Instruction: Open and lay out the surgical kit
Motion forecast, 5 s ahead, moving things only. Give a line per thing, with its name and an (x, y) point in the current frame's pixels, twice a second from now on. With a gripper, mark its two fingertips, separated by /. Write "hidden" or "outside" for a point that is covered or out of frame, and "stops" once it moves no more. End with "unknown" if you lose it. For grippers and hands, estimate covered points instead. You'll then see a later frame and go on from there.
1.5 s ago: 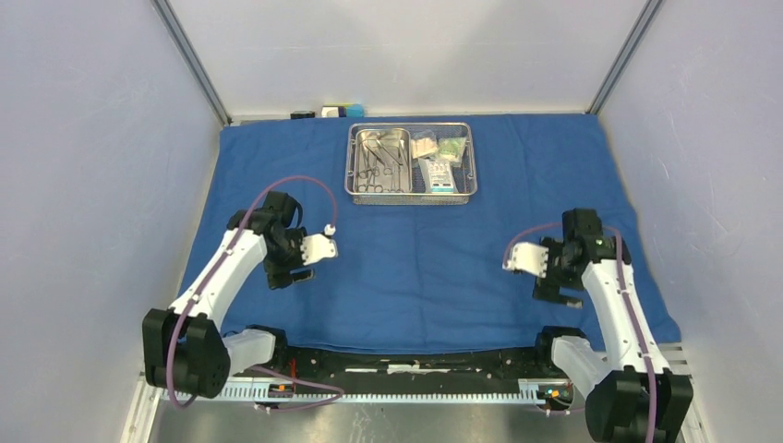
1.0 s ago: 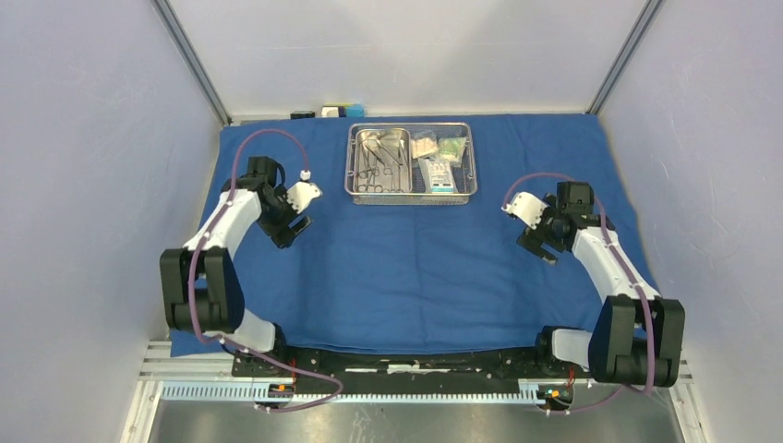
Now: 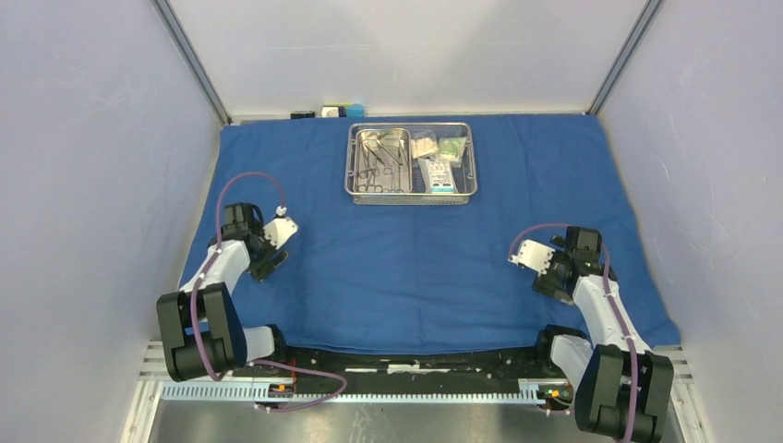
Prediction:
robot's left gripper: (242, 257)/(261, 276) (231, 262)/(249, 284) (251, 258)/(269, 284) (293, 275)/(299, 303) (404, 258)/(395, 287) (455, 305)/(444, 327) (458, 323)/(444, 344) (457, 323)/(444, 344) (459, 317)/(444, 342) (449, 297)/(439, 325) (429, 252)/(429, 282)
robot's right gripper: (565, 292)/(577, 260) (571, 306)/(580, 273) (552, 287)/(563, 253) (525, 277)/(536, 245) (516, 229)/(539, 204) (519, 203)/(546, 185) (528, 200)/(555, 185) (538, 193)/(567, 180) (530, 181)/(560, 170) (564, 199)/(596, 193) (589, 205)/(623, 200)

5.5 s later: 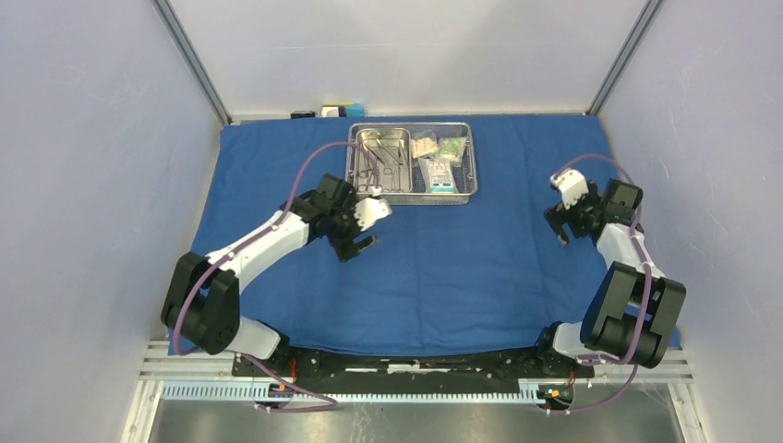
robot's left gripper: (344, 227)/(356, 254) (268, 257)/(286, 281) (241, 296)/(259, 318) (234, 312)/(250, 335) (232, 306)/(248, 332) (230, 274)/(249, 300) (240, 281)/(259, 306) (249, 301)/(259, 331) (239, 267)/(249, 300) (252, 206)/(276, 225) (259, 184)/(286, 186)
robot's right gripper: (554, 229)/(581, 210) (558, 270)/(576, 245) (573, 284)/(590, 256) (580, 310)/(596, 280) (593, 326)/(604, 294) (589, 330)/(598, 296) (549, 316)/(558, 284) (540, 330)/(543, 297) (544, 284)/(551, 250) (523, 215)/(546, 191) (506, 189)/(533, 168)

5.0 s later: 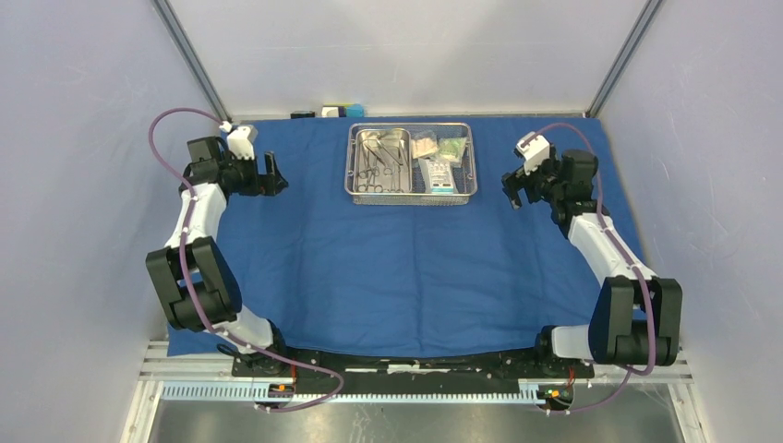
large metal basket: (411, 163) (411, 163) (411, 163) (411, 163) (411, 163) (411, 163) (421, 169) (446, 173) (491, 170) stops
steel tray of instruments: (383, 162) (383, 162) (383, 162) (383, 162) (383, 162) (383, 162) (392, 169) (415, 172) (458, 165) stops
white pouch with teal stripe: (438, 176) (438, 176) (438, 176) (438, 176) (438, 176) (438, 176) (448, 183) (472, 188) (516, 187) (519, 177) (518, 180)
green packet: (451, 151) (451, 151) (451, 151) (451, 151) (451, 151) (451, 151) (461, 156) (486, 161) (533, 161) (530, 149) (528, 152)
beige gauze packet: (423, 146) (423, 146) (423, 146) (423, 146) (423, 146) (423, 146) (432, 151) (457, 156) (504, 154) (500, 146) (499, 149)
robot's left gripper: (259, 182)/(286, 184) (251, 174)/(280, 173) (258, 176)/(286, 173) (297, 168)/(323, 168) (305, 165)/(330, 164) (306, 169)/(332, 168) stops
robot's right gripper: (504, 188)/(531, 168) (503, 178)/(532, 158) (506, 177)/(537, 161) (484, 188)/(512, 168) (468, 156)/(487, 147) (463, 163)/(479, 157) (472, 163)/(476, 163) (505, 180)/(508, 180) (553, 179)/(557, 180) (553, 165)/(556, 165) (552, 165)/(555, 164)

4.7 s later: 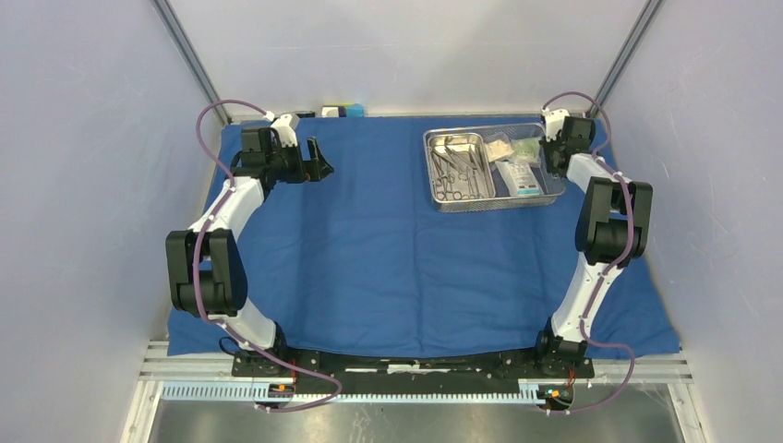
white pouch with teal stripe: (519, 179) (517, 180) (518, 179) (519, 177) (519, 177) (519, 177) (519, 177) (519, 175) (506, 153) (452, 154) (414, 173)
robot's left gripper: (307, 171)/(332, 170) (307, 172)/(332, 171) (307, 173)/(332, 171) (307, 173)/(332, 172) (303, 172)/(330, 171) (296, 170)/(324, 172) (296, 174)/(324, 176) (296, 174)/(324, 176) (309, 165)/(334, 169) (373, 168)/(386, 178) (395, 164)/(400, 176)
robot's right gripper: (551, 164)/(554, 163) (554, 170)/(557, 170) (555, 166)/(558, 166) (552, 165)/(564, 164) (552, 138)/(582, 133) (508, 163)/(531, 155) (507, 182)/(528, 175) (520, 176)/(523, 175) (518, 153)/(518, 153) (437, 158)/(437, 158) (415, 169)/(415, 169)

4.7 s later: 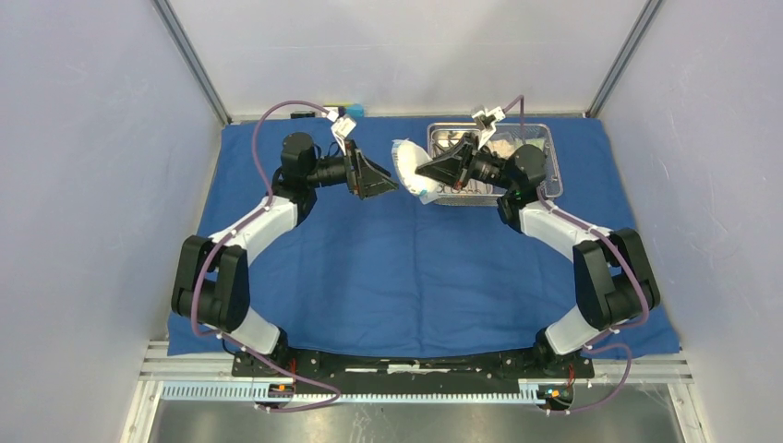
white pouch with teal stripe: (415, 171) (413, 174) (406, 179) (366, 203) (283, 263) (275, 259) stops
robot's left gripper: (390, 174)/(398, 184) (402, 167)/(403, 177) (404, 176)/(404, 176) (357, 202)/(357, 202) (280, 260)/(280, 260) (271, 248)/(271, 248) (273, 247)/(273, 247) (272, 247)/(272, 247) (261, 247)/(280, 248) (246, 201)/(273, 206) (264, 199)/(291, 206)
robot's right gripper: (418, 168)/(418, 168) (415, 171)/(415, 171) (413, 180)/(414, 171) (425, 192)/(436, 168) (444, 202)/(461, 177) (457, 202)/(477, 179) (460, 202)/(480, 179) (464, 204)/(484, 181) (477, 183)/(503, 164) (501, 146)/(528, 139) (518, 151)/(544, 147)

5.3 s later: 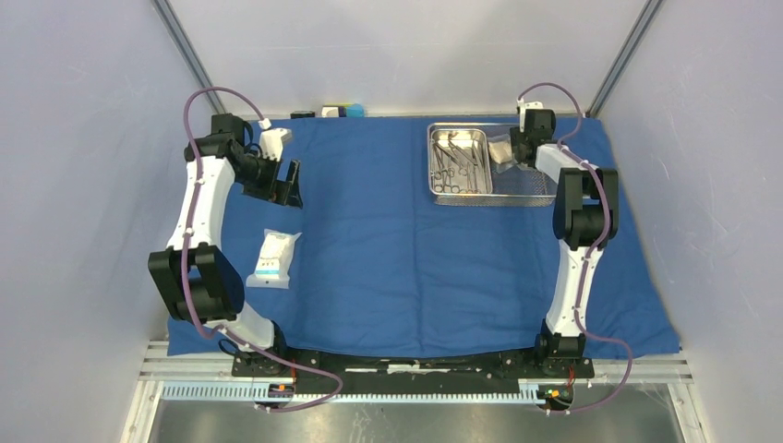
green packet: (527, 154) (530, 159) (527, 155) (530, 163) (532, 170) (534, 169) (519, 158) (471, 154) (449, 162) (449, 165) (419, 191)
beige gauze packet: (500, 152) (511, 165) (509, 168) (508, 170) (508, 172) (508, 174) (509, 175) (511, 179) (511, 179) hidden hidden
robot's left gripper: (275, 198)/(302, 205) (284, 197)/(310, 206) (288, 197)/(314, 206) (291, 197)/(317, 207) (296, 198)/(321, 208) (296, 198)/(322, 208) (302, 188)/(328, 196) (376, 162)/(395, 168) (425, 164)/(442, 164) (441, 160)/(448, 160) (419, 178)/(419, 178)
robot's right gripper: (524, 156)/(542, 154) (537, 161)/(537, 161) (534, 158)/(534, 158) (525, 162)/(540, 161) (531, 156)/(546, 155) (536, 165)/(540, 165) (543, 129)/(543, 129) (478, 150)/(478, 150) (456, 157)/(456, 157) (456, 160)/(456, 160) (458, 168)/(471, 161)

